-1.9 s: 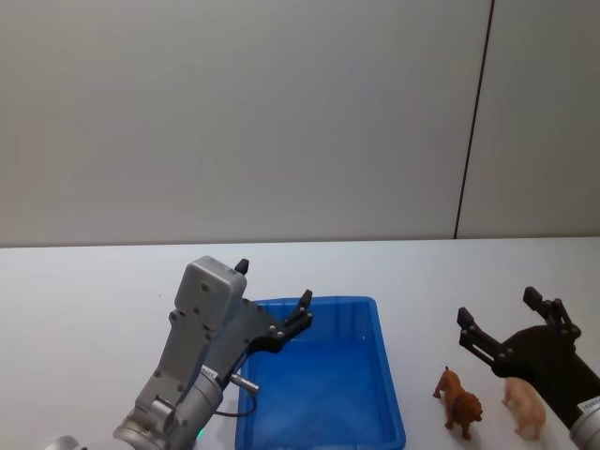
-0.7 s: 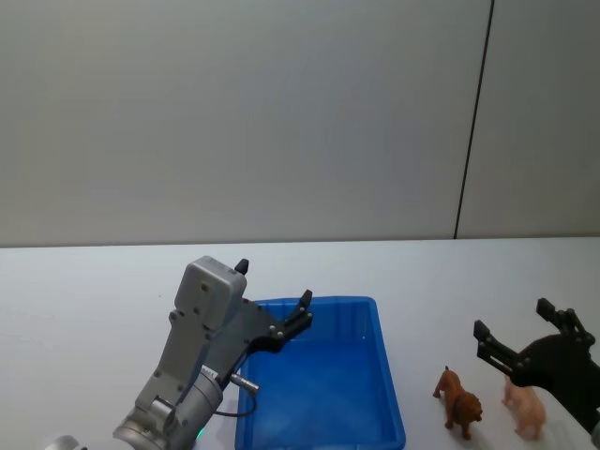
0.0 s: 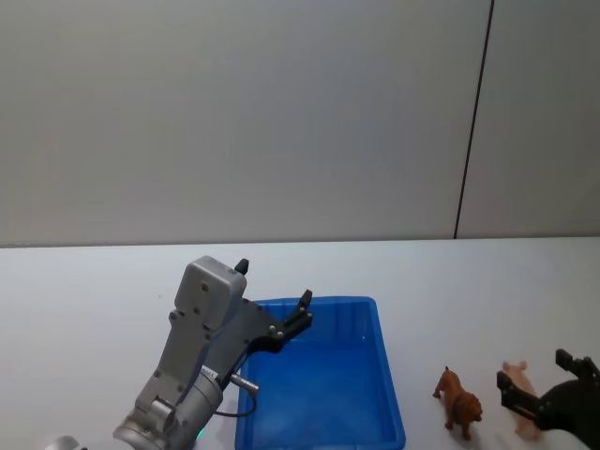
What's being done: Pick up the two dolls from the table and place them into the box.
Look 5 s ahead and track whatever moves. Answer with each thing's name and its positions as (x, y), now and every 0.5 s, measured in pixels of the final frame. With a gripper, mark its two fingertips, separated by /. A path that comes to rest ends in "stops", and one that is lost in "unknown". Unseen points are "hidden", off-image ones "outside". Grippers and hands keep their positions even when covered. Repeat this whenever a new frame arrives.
pink toy pig: (523, 399) (523, 399) (523, 399) (524, 371) (525, 342) (476, 292) (393, 288) (354, 327) (316, 367) (292, 391) (292, 391)
robot's right gripper: (501, 379)/(556, 358) (503, 403)/(558, 384) (507, 414)/(549, 401) (521, 409)/(542, 403) (517, 361)/(538, 354) (470, 313)/(491, 304) (388, 310)/(406, 299) (339, 330)/(374, 306) (369, 328)/(416, 300) (415, 349)/(464, 325) (431, 392)/(479, 369)

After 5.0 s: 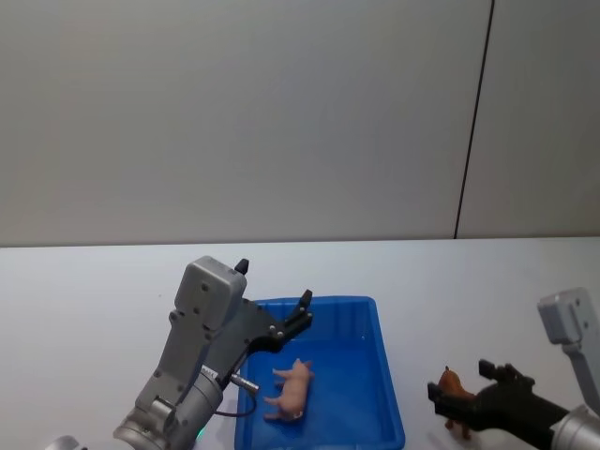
brown toy lion: (459, 402) (459, 389) (459, 375) (441, 343) (391, 316) (338, 366) (309, 422) stops
robot's left gripper: (243, 261)/(304, 291) (243, 261)/(304, 291) (243, 261)/(304, 291) (243, 261)/(304, 291) (243, 261)/(304, 291) (243, 261)/(304, 291) (243, 261)/(304, 291) (243, 261)/(304, 291) (219, 272)/(281, 300) (161, 324)/(226, 344) (140, 375)/(204, 392)
robot's right gripper: (431, 392)/(479, 369) (440, 413)/(479, 396) (453, 404)/(475, 395) (436, 357)/(458, 346) (378, 320)/(399, 307) (333, 343)/(364, 321) (347, 349)/(392, 318) (402, 338)/(448, 311) (422, 335)/(468, 309) (427, 334)/(474, 308) (429, 334)/(476, 308)

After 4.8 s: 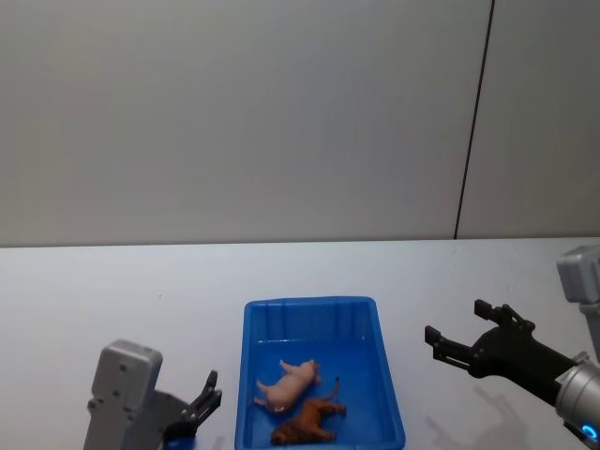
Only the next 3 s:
round blue toy: (178, 436) (178, 434) (178, 433) (178, 421) (197, 368) (275, 359) (346, 396)
robot's left gripper: (144, 357)/(208, 374) (143, 396)/(205, 413) (155, 417)/(207, 433) (163, 413)/(194, 423) (179, 351)/(204, 361) (240, 304)/(280, 324) (278, 278)/(336, 312)

